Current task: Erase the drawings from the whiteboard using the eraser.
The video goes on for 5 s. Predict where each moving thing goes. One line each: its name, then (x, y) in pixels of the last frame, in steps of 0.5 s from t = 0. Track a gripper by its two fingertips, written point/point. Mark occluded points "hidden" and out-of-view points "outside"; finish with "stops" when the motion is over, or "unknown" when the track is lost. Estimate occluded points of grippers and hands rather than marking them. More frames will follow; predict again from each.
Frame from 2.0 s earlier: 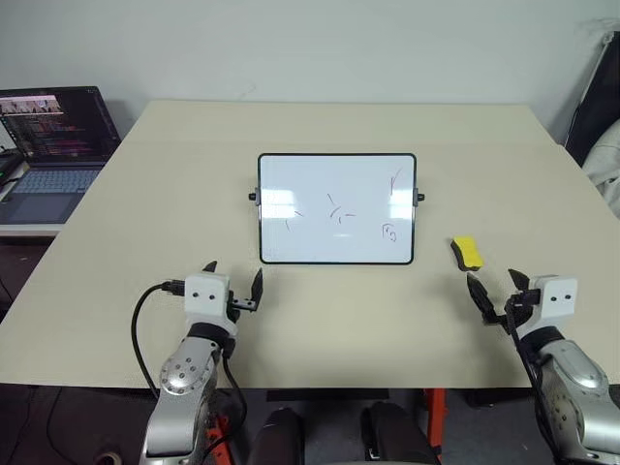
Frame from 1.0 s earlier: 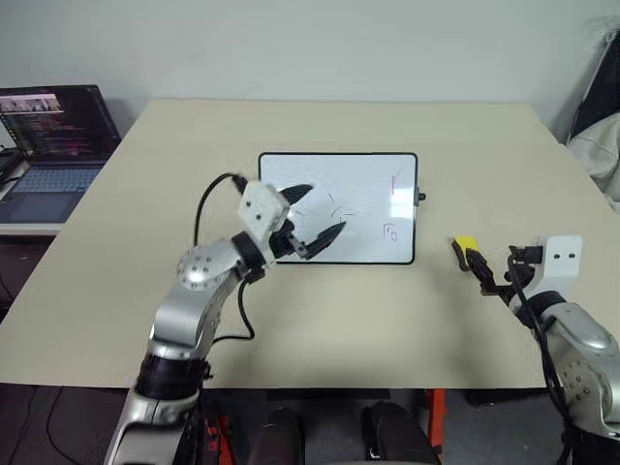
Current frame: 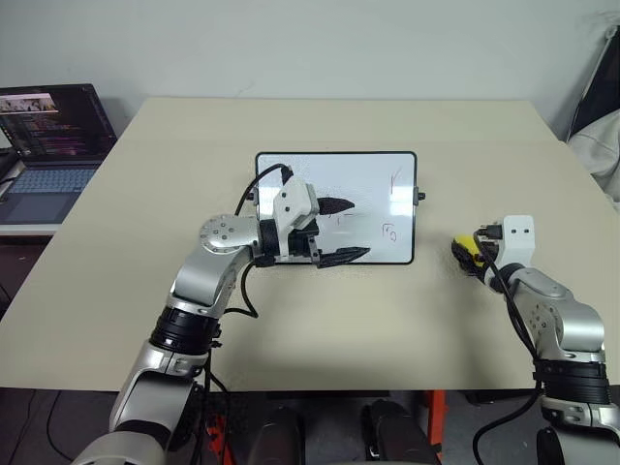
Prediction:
yellow and black eraser: (467, 252) (465, 250) (417, 181) (410, 157) (389, 201) (387, 209) (400, 195) (417, 243) (407, 258) (394, 253) (390, 235)
left gripper: (356, 204)/(371, 249) (344, 214)/(362, 255) (322, 212)/(344, 250) (325, 202)/(348, 242) (325, 201)/(349, 240) (314, 217)/(338, 253) (290, 232)/(316, 265) (280, 246)/(307, 279) (289, 249)/(315, 284) (294, 251)/(319, 287) (298, 253)/(321, 289)
right gripper: (451, 242)/(481, 238) (449, 241)/(476, 238) (398, 177)/(424, 171) (395, 156)/(419, 149) (377, 205)/(398, 195) (374, 213)/(396, 202) (381, 196)/(407, 186) (394, 238)/(420, 230) (387, 255)/(411, 247) (378, 254)/(399, 243) (378, 239)/(398, 228)

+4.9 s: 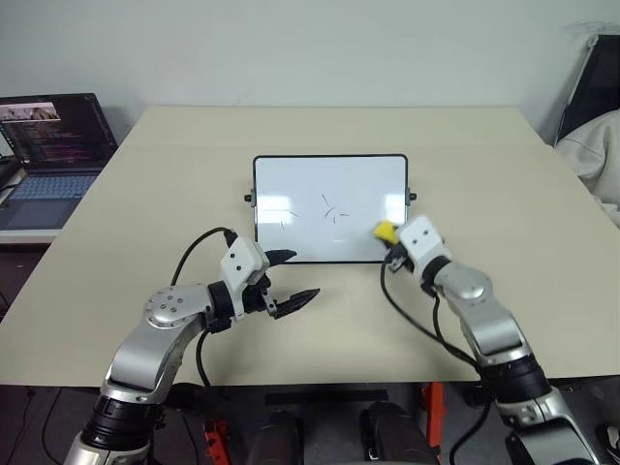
yellow and black eraser: (389, 234) (394, 236) (398, 238) (398, 238) (387, 251) (366, 237) (340, 187) (335, 213) (341, 210) (345, 223) (359, 217)
left gripper: (297, 253)/(321, 289) (300, 254)/(323, 289) (302, 254)/(326, 290) (297, 252)/(322, 287) (275, 243)/(306, 271) (260, 235)/(296, 259) (258, 231)/(294, 254) (260, 235)/(294, 260) (261, 239)/(294, 264) (262, 243)/(294, 267) (265, 245)/(297, 270)
right gripper: (377, 238)/(397, 228) (383, 242)/(402, 230) (389, 245)/(408, 232) (384, 241)/(405, 229) (367, 250)/(391, 240) (346, 236)/(370, 226) (326, 190)/(347, 177) (324, 218)/(344, 203) (333, 216)/(350, 202) (338, 230)/(353, 215) (351, 225)/(367, 209)

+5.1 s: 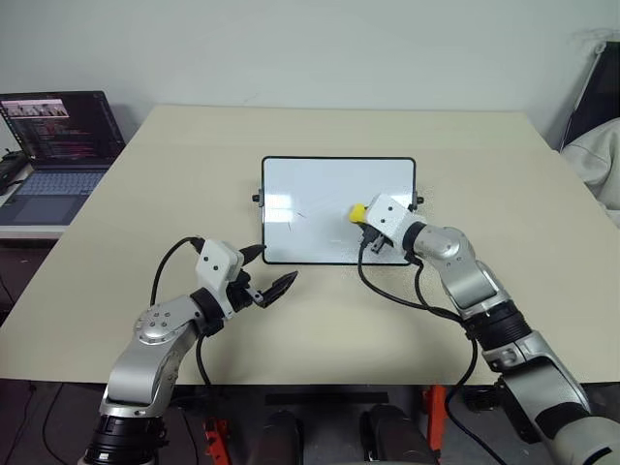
yellow and black eraser: (362, 215) (365, 235) (378, 264) (339, 236) (300, 209) (305, 190) (295, 204) (311, 228) (398, 209) (455, 259) (460, 251)
left gripper: (266, 246)/(298, 271) (265, 241)/(298, 266) (232, 238)/(269, 257) (216, 242)/(255, 260) (220, 245)/(258, 264) (224, 246)/(261, 265) (229, 248)/(265, 268) (241, 242)/(276, 265) (306, 228)/(331, 263) (376, 239)/(385, 285) (371, 251)/(379, 293)
right gripper: (354, 223)/(370, 207) (352, 240)/(372, 226) (355, 263)/(379, 252) (317, 237)/(339, 224) (293, 217)/(306, 201) (298, 198)/(312, 181) (290, 212)/(301, 194) (303, 236)/(313, 217) (377, 206)/(404, 197) (439, 251)/(465, 246) (443, 240)/(472, 236)

